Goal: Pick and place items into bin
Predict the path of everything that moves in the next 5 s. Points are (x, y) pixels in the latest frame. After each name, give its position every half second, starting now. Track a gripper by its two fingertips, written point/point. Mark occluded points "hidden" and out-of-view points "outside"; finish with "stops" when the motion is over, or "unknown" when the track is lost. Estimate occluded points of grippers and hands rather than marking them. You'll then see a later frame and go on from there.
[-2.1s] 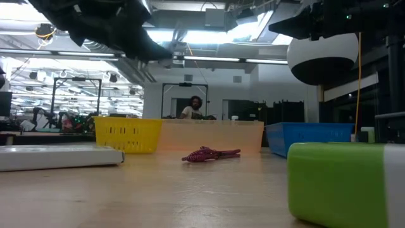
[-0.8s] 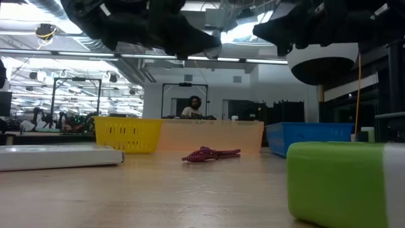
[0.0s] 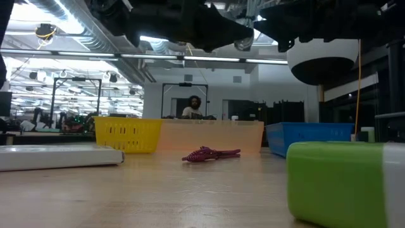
white coiled cable: (248, 21) (251, 20) (252, 23) (252, 25) (252, 27) (263, 42) (279, 66) (295, 90) (304, 108) hidden hidden
robot's left gripper: (252, 34)/(252, 33) (254, 33)/(254, 32) (253, 36)/(254, 35) (253, 39)/(253, 39) (233, 46)/(233, 44) (204, 42)/(204, 41) (176, 34)/(176, 34) stops
robot's right gripper: (260, 13)/(253, 23) (260, 12)/(253, 23) (245, 14)/(240, 24) (242, 23)/(240, 26) (243, 24)/(243, 25) (255, 42)/(255, 43) (269, 68)/(269, 69) (286, 95)/(287, 96) (295, 117)/(296, 117) (296, 124)/(300, 125) (281, 93)/(284, 95)

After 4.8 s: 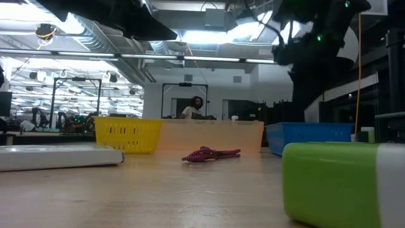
robot's left gripper: (177, 37)/(177, 37) (177, 36)/(177, 36) (172, 18)/(172, 18) (171, 15)/(171, 14) outside (220, 22)/(220, 22) (263, 65)/(263, 64) (271, 85)/(271, 84) stops
robot's right gripper: (293, 113)/(296, 114) (257, 53)/(258, 56) (280, 31)/(280, 32) (320, 58)/(320, 58) (403, 79)/(403, 79) outside outside outside outside outside outside

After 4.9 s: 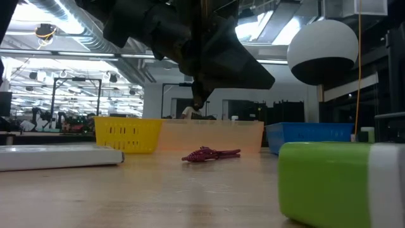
pink braided cable: (211, 155) (211, 155) (211, 155) (211, 155) (211, 155) (211, 155) (211, 155) (213, 155) (215, 155) (216, 155) (219, 156)
robot's left gripper: (271, 85)/(271, 85) (270, 86)/(272, 83) (265, 97)/(277, 73) (252, 113)/(269, 90) (258, 107)/(276, 81) (258, 104)/(278, 79) (278, 117)/(303, 92) (288, 143)/(314, 117) (292, 154)/(319, 128) (304, 139)/(332, 113) (294, 142)/(324, 119)

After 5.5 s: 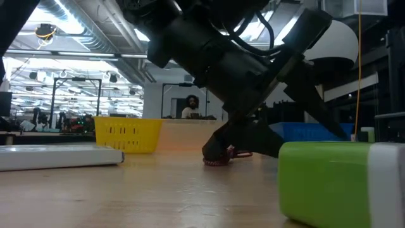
flat white printed box: hidden hidden hidden (370, 150) (366, 120) (338, 79) (294, 44) (276, 41) (246, 29) (226, 31) (217, 49)
robot's left gripper: (310, 164)/(343, 139) (317, 159)/(350, 132) (323, 154)/(346, 135) (333, 145)/(337, 142) (333, 111)/(335, 109) (291, 63)/(293, 61) (242, 24)/(243, 24) (234, 17)/(235, 16) (210, 23)/(211, 22) (192, 33)/(192, 33) (192, 42)/(193, 41)
robot's right gripper: outside outside outside outside outside outside (395, 68)/(395, 68) (372, 53)/(372, 53) (373, 54)/(373, 54) (312, 58)/(312, 58) (277, 61)/(277, 61)

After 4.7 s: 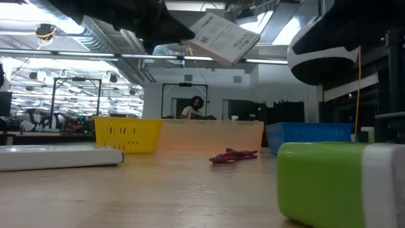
flat white printed box: (222, 38) (213, 56) (206, 70) (200, 83) (194, 95) (190, 106) (185, 116) hidden hidden hidden hidden
robot's left gripper: (193, 37)/(194, 37) (190, 50)/(190, 50) (185, 63)/(186, 62) (178, 79)/(178, 78) (178, 91)/(179, 91) (178, 106)/(179, 106) (173, 110)/(174, 109) (170, 111)/(174, 109) (179, 104)/(182, 102) (184, 54)/(184, 54) (172, 6)/(172, 6)
robot's right gripper: (295, 53)/(295, 53) (271, 65)/(271, 65) (265, 68)/(265, 68) (258, 75)/(258, 75) (244, 79)/(244, 79) (244, 82)/(244, 82) (247, 88)/(247, 88) (247, 88)/(247, 88) (247, 88)/(247, 88) (247, 88)/(247, 88) (245, 76)/(245, 76)

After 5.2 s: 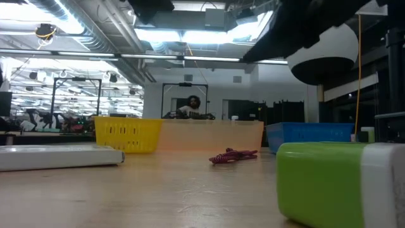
robot's left gripper: (171, 9)/(171, 9) (168, 9)/(168, 9) outside (139, 26)/(139, 26) (143, 24)/(143, 24) stops
robot's right gripper: (245, 60)/(245, 60) (263, 45)/(262, 45) (297, 1)/(297, 1) (320, 8)/(320, 8) outside outside outside outside/(402, 62) (355, 114)/(359, 142) (355, 158)/(363, 166) (350, 211)/(356, 190)

